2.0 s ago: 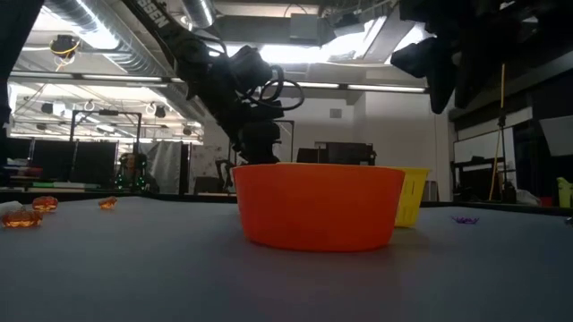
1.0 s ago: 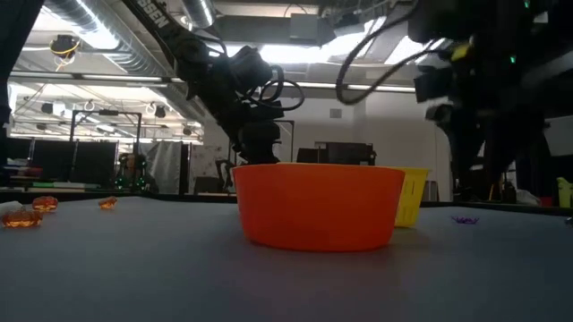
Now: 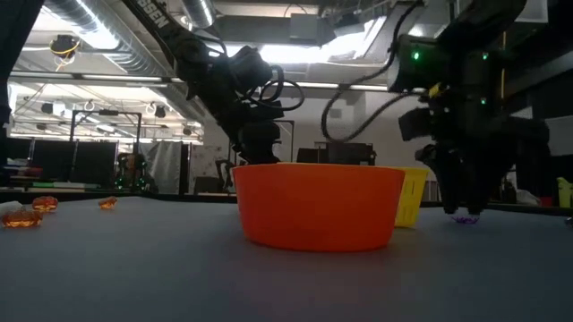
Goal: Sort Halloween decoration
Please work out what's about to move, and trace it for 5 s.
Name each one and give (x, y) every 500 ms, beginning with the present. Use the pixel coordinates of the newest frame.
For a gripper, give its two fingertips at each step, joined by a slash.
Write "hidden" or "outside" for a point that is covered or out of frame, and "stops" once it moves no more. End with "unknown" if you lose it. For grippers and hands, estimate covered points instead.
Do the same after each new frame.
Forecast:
robot's left gripper: (274, 174)/(278, 176) (274, 174)/(279, 175) (274, 174)/(279, 176) (274, 174)/(279, 176) (274, 174)/(279, 176) (276, 172)/(280, 174) (281, 143)/(285, 144) (282, 138)/(287, 138) (273, 120)/(276, 119) (256, 106)/(256, 104) (256, 105)/(256, 102)
robot's right gripper: (473, 213)/(450, 212) (476, 230)/(457, 227) (470, 230)/(460, 228) (472, 230)/(463, 229) (464, 208)/(454, 210) (429, 149)/(421, 156) (364, 87)/(355, 97) (347, 108)/(341, 113) (347, 110)/(333, 116) (358, 179)/(336, 174) (385, 198)/(359, 193)

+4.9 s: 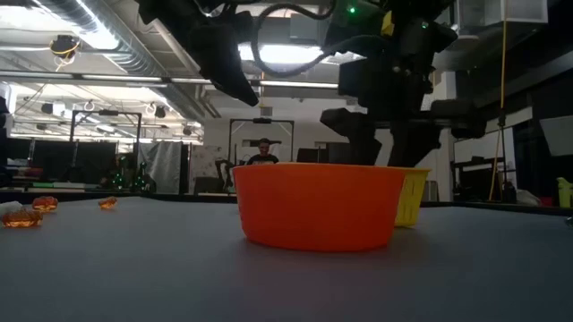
purple toy spider: hidden hidden hidden hidden hidden hidden hidden hidden (322, 114) (312, 89) hidden
yellow plastic basket: (356, 195) (385, 195) (378, 195) stops
robot's left gripper: (256, 104)/(256, 102) (254, 106)/(255, 103) (253, 107)/(253, 105) (253, 107)/(253, 105) (253, 107)/(253, 105) (253, 108)/(253, 105) (252, 106)/(252, 104) (245, 91)/(244, 87) (228, 80)/(225, 73) (219, 62)/(211, 50) (160, 44)/(146, 17)
robot's right gripper: (384, 194)/(359, 190) (396, 224)/(367, 218) (388, 220)/(360, 214) (392, 220)/(364, 214) (393, 226)/(372, 222) (386, 226)/(382, 225) (375, 208)/(375, 208) (345, 158)/(345, 158) (310, 103)/(310, 103) (319, 78)/(319, 78) (293, 56)/(282, 59)

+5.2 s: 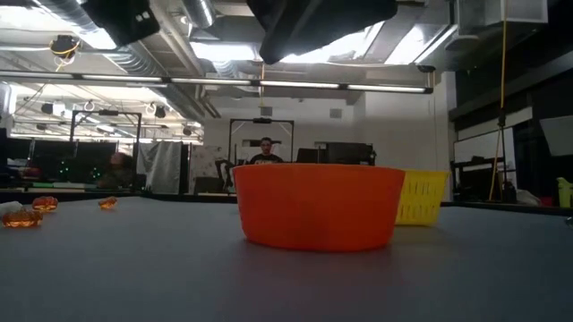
translucent orange pumpkin: (22, 218) (22, 218) (22, 218) (22, 218) (22, 218) (22, 218) (22, 218) (22, 219) (22, 219) (49, 216) (89, 210)
robot's left gripper: (131, 32)/outside (82, 55)/(42, 27) (50, 149)/(3, 144) (35, 196)/outside (37, 209)/outside (26, 227)/outside (20, 230)/outside (18, 231)/outside (24, 231)/outside (27, 231)/outside (75, 223)/(55, 224)
robot's right gripper: (295, 49)/(271, 58) (299, 48)/(271, 66) (315, 44)/(291, 72) (401, 46)/(356, 77) (426, 39)/(372, 71) (425, 39)/(372, 71) (424, 40)/(371, 71) (424, 40)/(371, 71) (423, 39)/(371, 72) (423, 37)/(371, 70) (410, 2)/(366, 34)

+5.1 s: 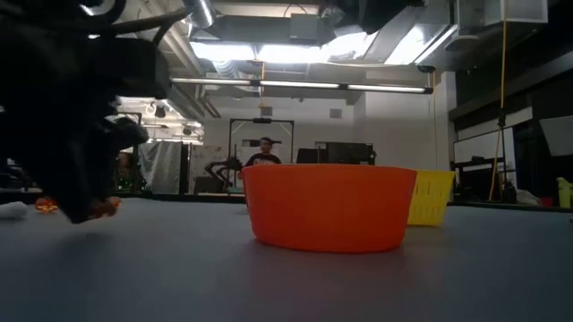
translucent orange pumpkin: (98, 209) (199, 149) (300, 89) (316, 108) (324, 119) hidden hidden hidden hidden hidden hidden
robot's left gripper: (95, 218)/(78, 218) (179, 189)/(173, 185) (303, 97)/(306, 88) (327, 123)/(333, 117) stops
robot's right gripper: outside/(370, 30) (440, 27)/(399, 50) (486, 53)/(444, 73) (520, 24)/(472, 54) (532, 14)/(481, 49) outside outside outside outside outside outside

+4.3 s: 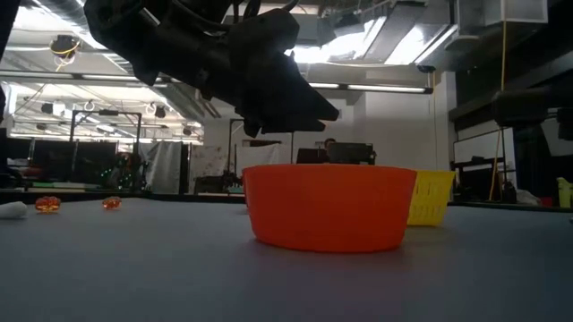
purple toy spider: hidden hidden hidden hidden hidden hidden hidden hidden (483, 163) (392, 104) (359, 83)
robot's right gripper: outside outside outside outside outside outside outside outside (518, 175)/(518, 175) (364, 68)/(364, 69) (339, 62)/(338, 62)

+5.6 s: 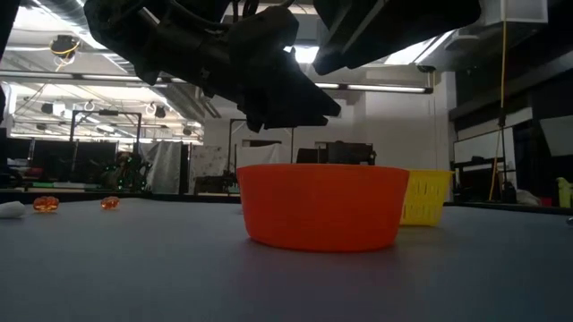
robot's left gripper: (329, 121)/(338, 110) (297, 88)/(301, 78) (219, 89)/(222, 80) (154, 150)/(160, 148) (126, 173)/(135, 177) (109, 193)/(115, 199) (104, 204)/(109, 211) (109, 205)/(112, 211) stops
robot's right gripper: (346, 63)/(321, 70) (349, 66)/(324, 74) (386, 9)/(360, 26) (440, 40)/(414, 52) (442, 44)/(416, 55) stops

